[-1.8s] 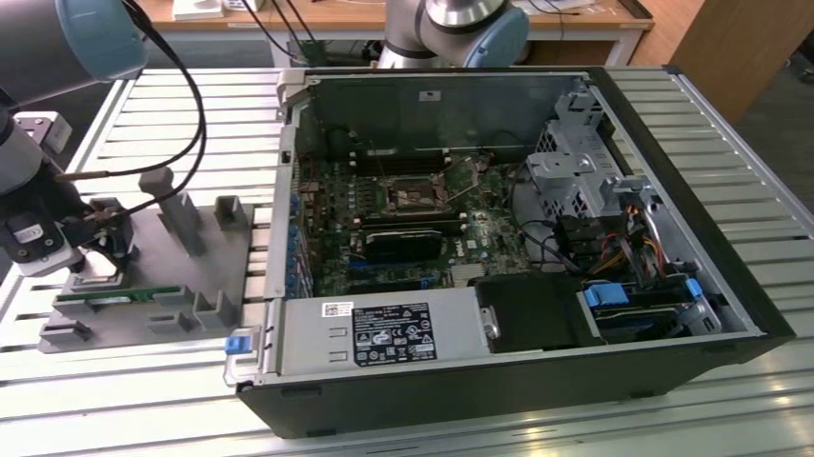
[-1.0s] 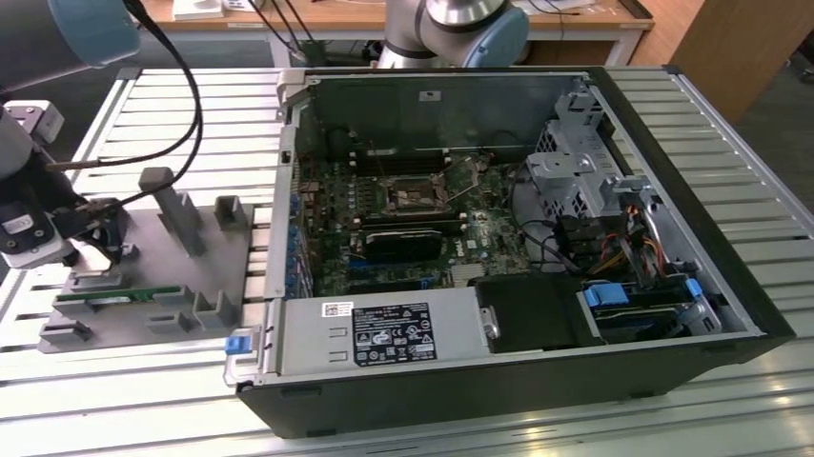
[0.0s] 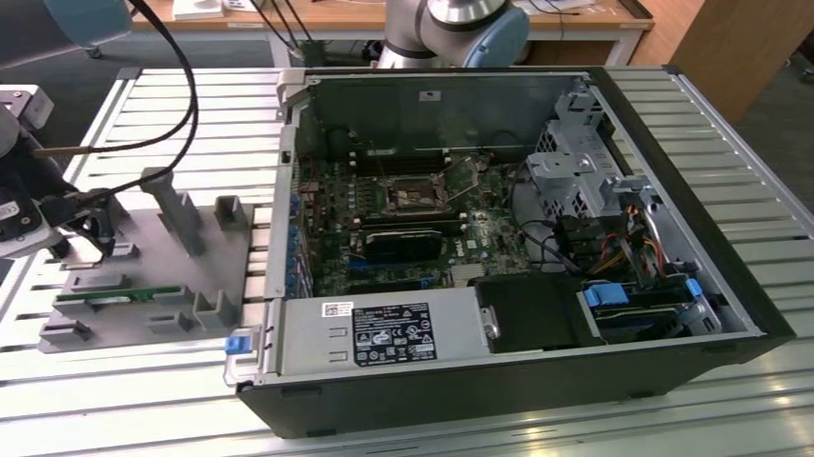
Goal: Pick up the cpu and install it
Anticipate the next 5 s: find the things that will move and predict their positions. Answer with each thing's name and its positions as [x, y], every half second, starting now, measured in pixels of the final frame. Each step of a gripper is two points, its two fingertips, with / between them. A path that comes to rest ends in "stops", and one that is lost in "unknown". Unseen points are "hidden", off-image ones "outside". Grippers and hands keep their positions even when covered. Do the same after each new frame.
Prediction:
silver square CPU: [81, 253] [78, 249] [73, 245] [70, 241] [66, 237] [63, 233] [60, 227] [57, 223] [54, 218] [51, 213] [48, 209]
gripper: [109, 256]/[69, 258] [107, 253]/[66, 255] [103, 249]/[62, 251] [99, 245]/[58, 247] [97, 240]/[54, 242] [94, 235]/[51, 237] [91, 231]/[48, 233] [88, 226]/[45, 228] [85, 222]/[42, 224] [83, 217]/[38, 219] [80, 212]/[35, 214]

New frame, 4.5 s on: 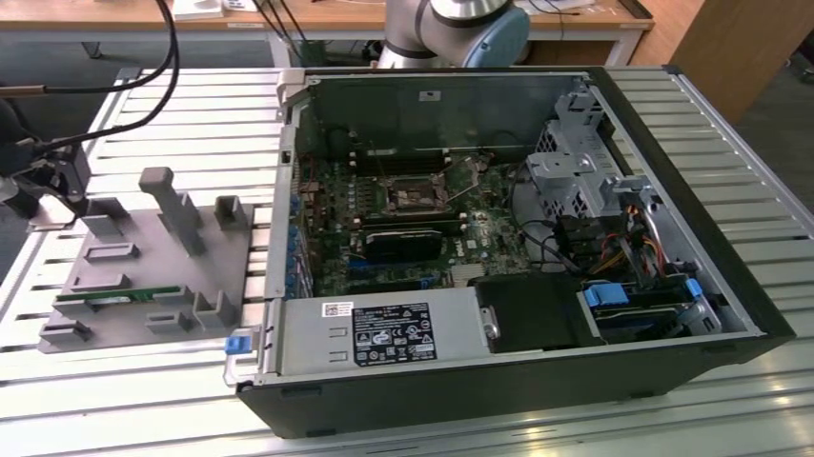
silver square CPU: [51, 213] [48, 209] [45, 204] [42, 199] [39, 194] [36, 190] [33, 185] [30, 180] [27, 175] [24, 170] [20, 164]
gripper: [83, 217]/[38, 219] [80, 212]/[35, 214] [77, 207]/[32, 209] [74, 203]/[28, 204] [71, 198]/[25, 199] [69, 193]/[22, 195] [66, 189]/[19, 191] [64, 185]/[17, 187] [61, 181]/[13, 182] [58, 176]/[9, 178] [54, 171]/[5, 172]

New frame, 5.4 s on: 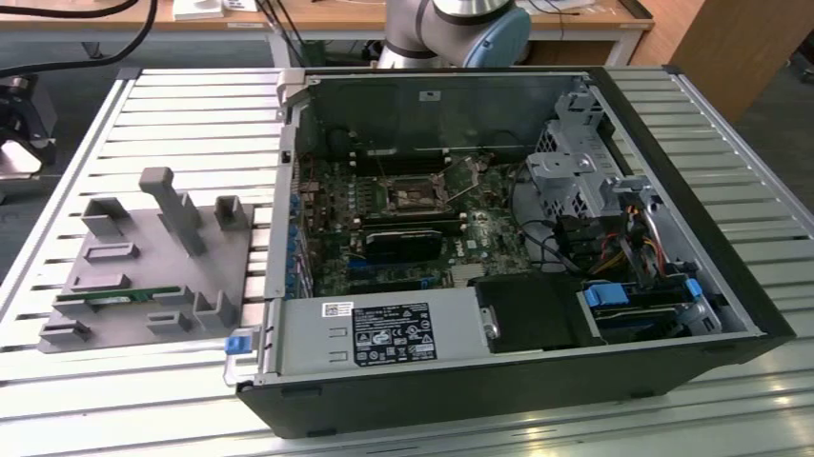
silver square CPU: [17, 160] [11, 154] [6, 147] [3, 142] hidden hidden hidden hidden hidden hidden [13, 128]
gripper: [50, 166]/[1, 167] [46, 160]/outside [39, 151]/outside [28, 139]/outside [22, 134]/outside [16, 141]/outside [11, 139]/outside [20, 138]/outside [33, 138]/outside [45, 137]/outside [53, 137]/outside

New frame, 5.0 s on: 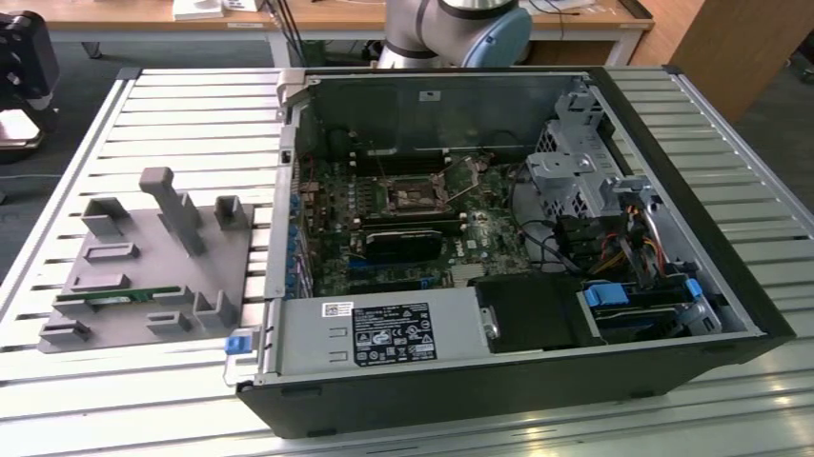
silver square CPU: [13, 128] [17, 128] [21, 128] [26, 128] [29, 128] [33, 128] [37, 128] [40, 128] [43, 128] [45, 127] [49, 127]
gripper: [53, 137]/outside [57, 137]/[2, 138] [59, 137]/[5, 138] [63, 137]/[8, 137] [68, 137]/[14, 137] [72, 136]/[18, 137] [75, 136]/[21, 137] [78, 136]/[24, 137] [81, 136]/[27, 137] stops

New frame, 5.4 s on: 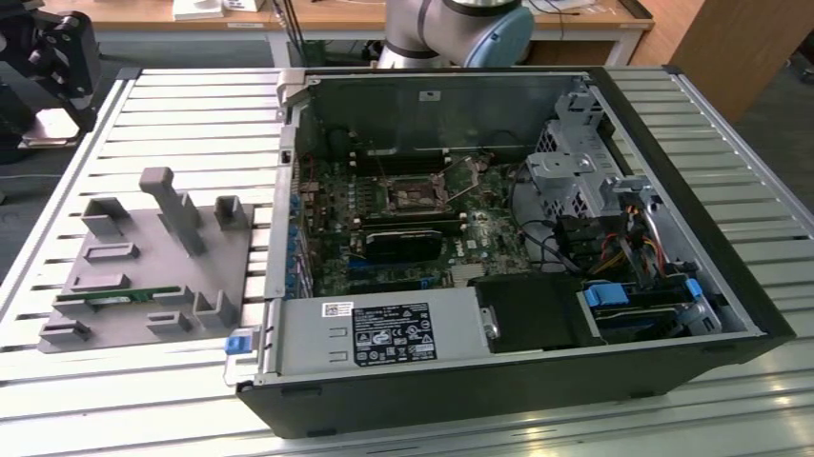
silver square CPU: [52, 127] [58, 126] [64, 126] [70, 126] [75, 126] [81, 125] [86, 124] [93, 124] [98, 123] [104, 123] [108, 123]
gripper: [91, 136]/[38, 136] [97, 135]/[44, 136] [103, 135]/[50, 136] [108, 134]/[55, 135] [113, 134]/[60, 135] [118, 134]/[65, 134] [124, 133]/[71, 134] [129, 133]/[77, 134] [133, 132]/[81, 133] [140, 132]/[88, 132] [146, 131]/[94, 132]

